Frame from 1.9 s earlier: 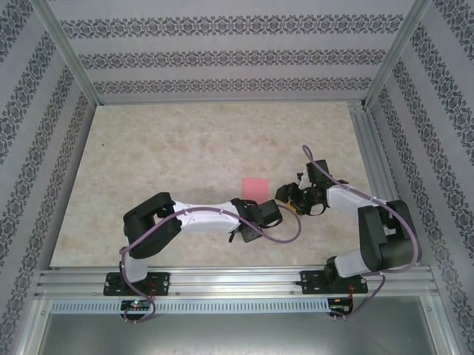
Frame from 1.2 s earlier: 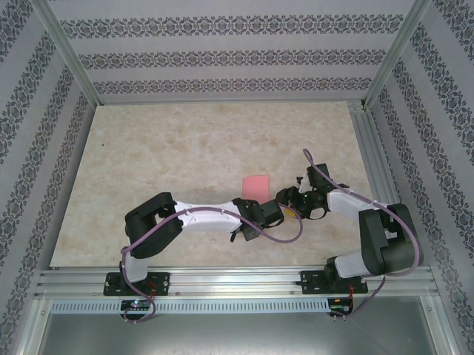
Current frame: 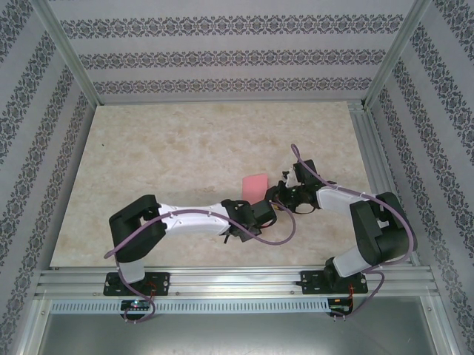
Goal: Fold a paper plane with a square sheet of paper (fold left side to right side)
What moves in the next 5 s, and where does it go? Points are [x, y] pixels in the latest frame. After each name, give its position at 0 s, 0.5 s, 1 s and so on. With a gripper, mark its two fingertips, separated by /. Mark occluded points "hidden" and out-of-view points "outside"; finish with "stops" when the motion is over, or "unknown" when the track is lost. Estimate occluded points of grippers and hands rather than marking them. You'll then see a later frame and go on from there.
robot's left gripper: [245, 215]/[251, 229] [250, 214]/[258, 230] [255, 217]/[262, 229] [260, 222]/[261, 225] [260, 226]/[260, 227] [253, 218]/[253, 218] [248, 214]/[248, 214] [246, 212]/[247, 213] [249, 212]/[254, 216] [251, 214]/[256, 218] [255, 213]/[259, 215]
robot's right gripper: [263, 200]/[265, 202] [263, 201]/[265, 203] [263, 201]/[265, 203] [263, 202]/[266, 204] [268, 192]/[275, 200] [274, 206]/[280, 212] [267, 217]/[270, 220] [260, 215]/[263, 218] stops

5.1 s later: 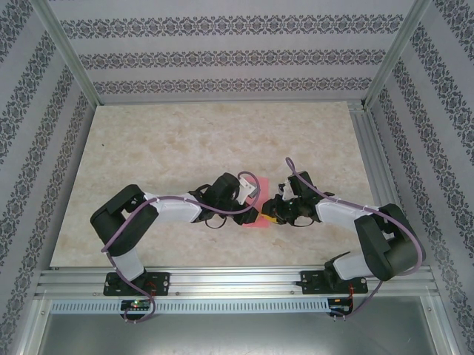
robot's left gripper: [255, 214]/[258, 216] [256, 214]/[257, 214] [254, 210]/[254, 210] [251, 211]/[255, 213] [253, 215]/[258, 219] [257, 213]/[260, 215] [258, 212]/[259, 213] [255, 209]/[256, 209] [249, 210]/[249, 210] [244, 209]/[245, 209] [245, 210]/[245, 210]

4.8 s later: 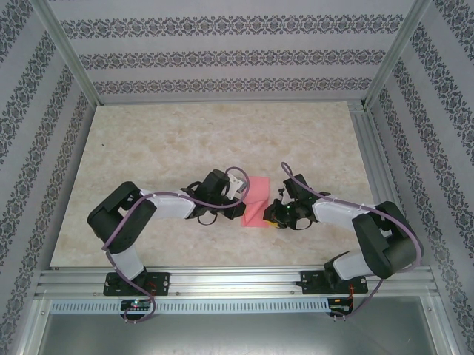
robot's right gripper: [263, 220]/[267, 222] [262, 220]/[266, 223] [263, 221]/[266, 223] [263, 221]/[266, 223] [262, 220]/[266, 222] [255, 204]/[258, 206] [248, 202]/[251, 204] [249, 203]/[251, 205] [249, 206]/[252, 208] stops

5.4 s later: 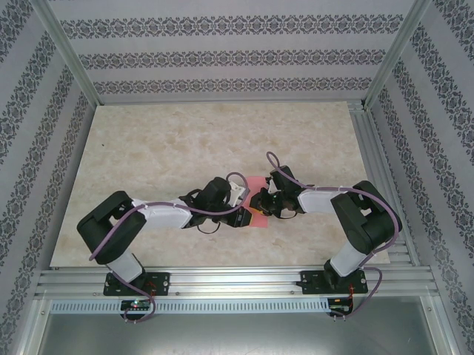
pink sheet of paper: [255, 201] [255, 201] [255, 201] [255, 201] [255, 202] [256, 202] [261, 198] [267, 193] stops
robot's left gripper: [250, 219]/[252, 220] [248, 220]/[250, 220] [246, 221]/[248, 222] [246, 221]/[247, 222] [246, 221]/[247, 222] [246, 221]/[246, 222] [246, 221]/[246, 221] [244, 222]/[244, 222] [255, 203]/[256, 203] [255, 208]/[257, 208] [254, 208]/[255, 209]
robot's right gripper: [249, 207]/[252, 209] [249, 207]/[252, 209] [249, 207]/[252, 209] [252, 206]/[252, 207] [248, 215]/[248, 215] [250, 215]/[250, 215] [257, 210]/[258, 210] [267, 202]/[268, 202] stops

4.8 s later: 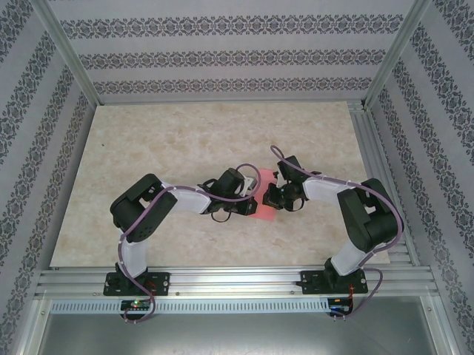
robot's left gripper: [254, 208]/[255, 209] [254, 209]/[254, 209] [254, 208]/[254, 209] [254, 208]/[254, 209] [253, 209]/[253, 209] [249, 211]/[250, 211] [241, 217]/[242, 217] [234, 215]/[238, 215] [245, 201]/[252, 202] [250, 197]/[250, 197] [245, 198]/[246, 198]
robot's right gripper: [263, 204]/[264, 205] [265, 202]/[266, 203] [262, 204]/[263, 204] [274, 200]/[275, 201] [275, 190]/[276, 191] [262, 200]/[264, 201] [262, 200]/[264, 201] [263, 190]/[270, 193] [272, 196]/[285, 203] [264, 191]/[279, 202] [257, 190]/[266, 199]

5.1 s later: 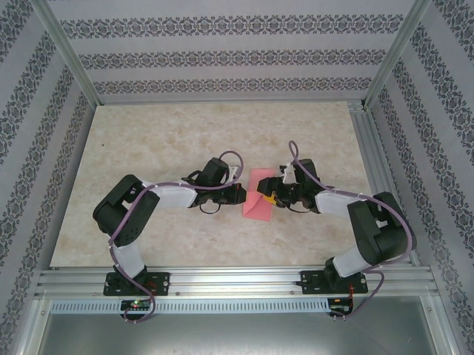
pink sheet of paper: [260, 194] [261, 188] [262, 172] [260, 151] [253, 151] [242, 165] [231, 196] [232, 200] [235, 203] stops
robot's left gripper: [245, 198]/[246, 198] [234, 192]/[242, 191] [231, 183]/[245, 180] [245, 167]/[248, 164] [245, 166]/[245, 165] [230, 174]/[231, 174] [221, 202]/[221, 202] [240, 209]/[249, 215] [216, 185]/[236, 185] [210, 199]/[226, 193] [214, 201]/[229, 195]
robot's right gripper: [255, 190]/[263, 197] [258, 194]/[258, 194] [264, 165]/[264, 165] [260, 159]/[260, 159] [260, 159]/[260, 159] [279, 163]/[289, 167] [306, 176]/[322, 184] [310, 186]/[325, 195] [275, 191]/[287, 198] [244, 187]/[252, 191] [241, 187]/[248, 190]

